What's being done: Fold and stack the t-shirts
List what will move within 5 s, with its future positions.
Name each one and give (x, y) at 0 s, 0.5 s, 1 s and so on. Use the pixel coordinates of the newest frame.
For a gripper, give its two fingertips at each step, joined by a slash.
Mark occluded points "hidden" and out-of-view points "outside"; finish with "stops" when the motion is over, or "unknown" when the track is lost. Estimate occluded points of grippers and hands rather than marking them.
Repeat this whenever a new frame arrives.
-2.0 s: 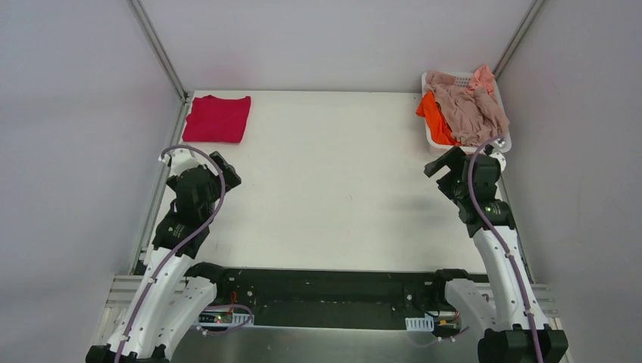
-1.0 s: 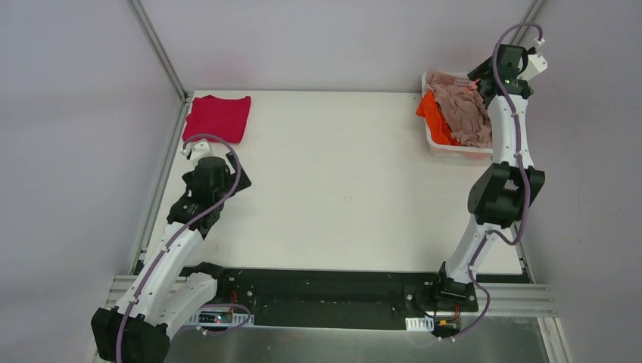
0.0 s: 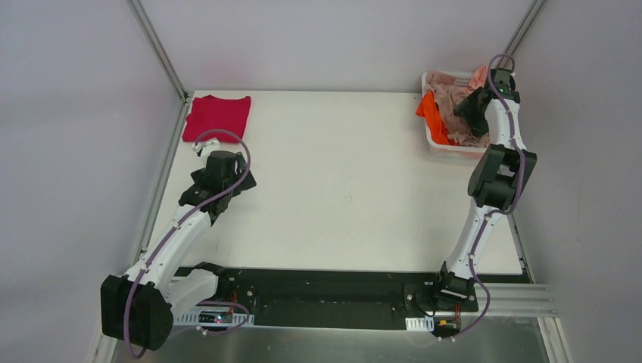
dusty pink printed t-shirt: (467, 111) (467, 112) (477, 97) (411, 83) (328, 123) (324, 156) (372, 178) stops
robot's left gripper: (218, 189)/(247, 177) (218, 188)/(247, 176) (217, 183)/(245, 170) (215, 180)/(243, 167) (207, 189)/(233, 172) (207, 195)/(232, 176) (216, 198)/(242, 180) (237, 199)/(262, 184) (245, 198)/(270, 183) (277, 190)/(300, 178) (295, 184)/(309, 178)
robot's right gripper: (457, 117)/(471, 132) (463, 125)/(463, 126) (490, 64)/(490, 65) (432, 14)/(432, 14) (320, 66)/(320, 66) (346, 112)/(347, 112) (398, 156)/(425, 167) (322, 173)/(349, 172) (330, 173)/(345, 173) (341, 173)/(342, 173) (352, 170)/(352, 170)

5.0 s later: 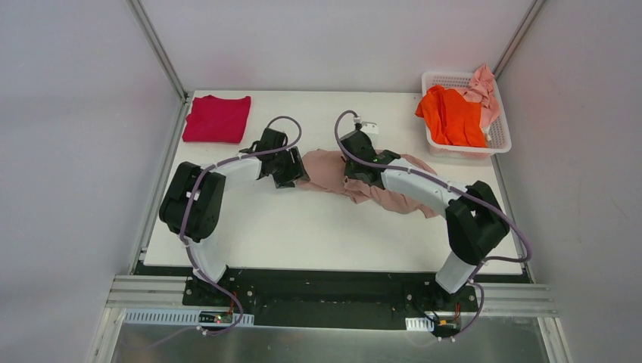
dusty pink printed t-shirt: (374, 180) (368, 180) (346, 147) (341, 151) (359, 191) (336, 191) (333, 190) (333, 190) (336, 182) (343, 167) (343, 167)
robot's left gripper: (296, 184)/(309, 178) (299, 175)/(300, 174) (252, 117)/(253, 116) (182, 118)/(183, 119) (228, 93)/(229, 92) (237, 152)/(262, 143) (236, 147)/(263, 136) (265, 197)/(292, 190) (269, 188)/(294, 180) (275, 168)/(300, 160) (245, 188)/(272, 176)
robot's right gripper: (353, 170)/(353, 170) (389, 161)/(389, 161) (470, 107)/(470, 107) (549, 94)/(549, 94) (506, 41)/(507, 41) (385, 96)/(410, 101) (373, 104)/(404, 108) (379, 195)/(406, 206) (384, 187)/(409, 199) (390, 168)/(414, 179) (394, 163)/(420, 178)

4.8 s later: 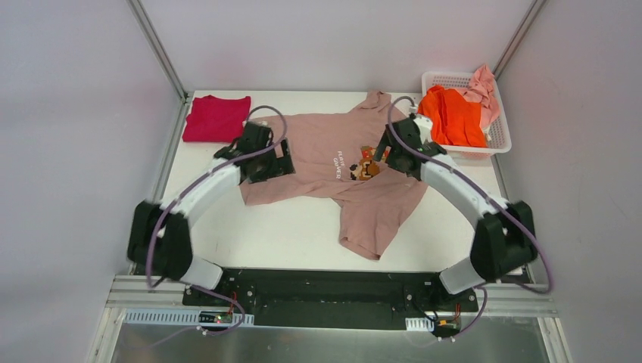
dusty pink printed t-shirt: (343, 167) (343, 167) (343, 167) (343, 167) (343, 168) (343, 168) (343, 168) (339, 161) (340, 167) (346, 150) (345, 159)
robot's left gripper: (266, 177)/(293, 170) (224, 219)/(247, 200) (239, 212)/(254, 197) (254, 201)/(254, 201) (252, 204)/(252, 203) (251, 205)/(252, 205) (251, 205)/(251, 205) (237, 193)/(238, 193) (234, 197)/(234, 197) (217, 136)/(218, 136) (166, 102)/(166, 101)
robot's right gripper: (383, 156)/(410, 168) (399, 180)/(422, 198) (393, 184)/(417, 201) (394, 189)/(417, 206) (378, 232)/(402, 243) (374, 243)/(386, 250) (375, 250)/(376, 251) (425, 213)/(425, 213) (431, 218)/(431, 218) (464, 146)/(464, 146) (532, 93)/(533, 93)

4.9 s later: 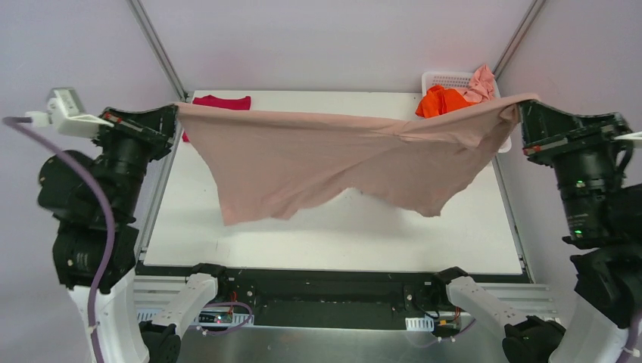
dusty pink printed t-shirt: (346, 156) (340, 177) (334, 198) (332, 204) stops
robot's left gripper: (173, 103)/(173, 103) (133, 110)/(134, 110) (207, 101)/(207, 100) (248, 139)/(249, 138) (248, 130)/(249, 129) (244, 133)/(244, 132) (242, 128)/(243, 128) (232, 122)/(256, 111) (258, 155)/(284, 148) (255, 171)/(281, 164) (251, 176)/(277, 170)
robot's right gripper: (524, 96)/(524, 96) (576, 107)/(576, 107) (463, 75)/(463, 75) (402, 130)/(402, 130) (396, 127)/(396, 127) (402, 134)/(402, 134) (401, 133)/(401, 133) (385, 111)/(409, 122) (382, 148)/(403, 158) (383, 151)/(396, 157) (385, 147)/(396, 152)

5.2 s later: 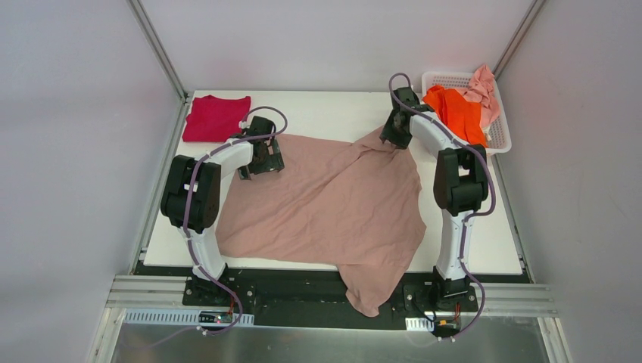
dusty pink printed t-shirt: (330, 209) (330, 209) (330, 208) (330, 207) (330, 207) (331, 206) (331, 206) (333, 202) stops
robot's left gripper: (251, 177)/(277, 170) (251, 176)/(277, 170) (251, 176)/(277, 170) (250, 176)/(276, 169) (248, 176)/(274, 169) (248, 176)/(274, 169) (248, 176)/(274, 169) (245, 175)/(272, 169) (243, 175)/(270, 169) (242, 177)/(268, 170) (230, 194)/(256, 184)
robot's right gripper: (385, 142)/(396, 147) (385, 150)/(392, 152) (387, 150)/(387, 150) (386, 136)/(386, 136) (388, 138)/(389, 138) (385, 135)/(386, 135) (393, 135)/(393, 135) (389, 123)/(390, 123) (375, 129)/(395, 132) (375, 167)/(399, 177) (384, 194)/(406, 210)

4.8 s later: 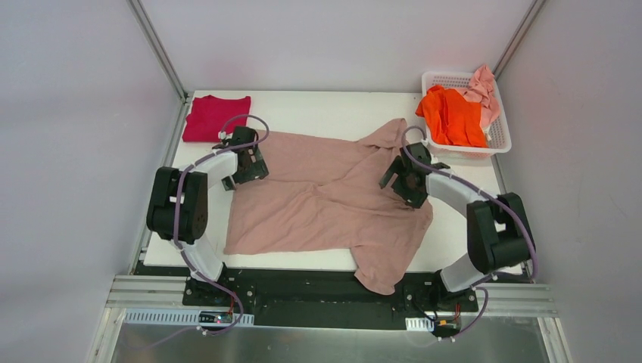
robot's left gripper: (234, 186)/(259, 177) (232, 175)/(258, 164) (261, 171)/(287, 164) (259, 183)/(285, 177) stops
robot's right gripper: (383, 187)/(406, 202) (383, 159)/(405, 176) (371, 145)/(389, 163) (370, 124)/(387, 142) (357, 102)/(373, 119) (363, 111)/(383, 127) (360, 121)/(380, 135) (349, 107)/(368, 121) (353, 109)/(374, 121) (361, 117)/(378, 125) (373, 128)/(378, 130)

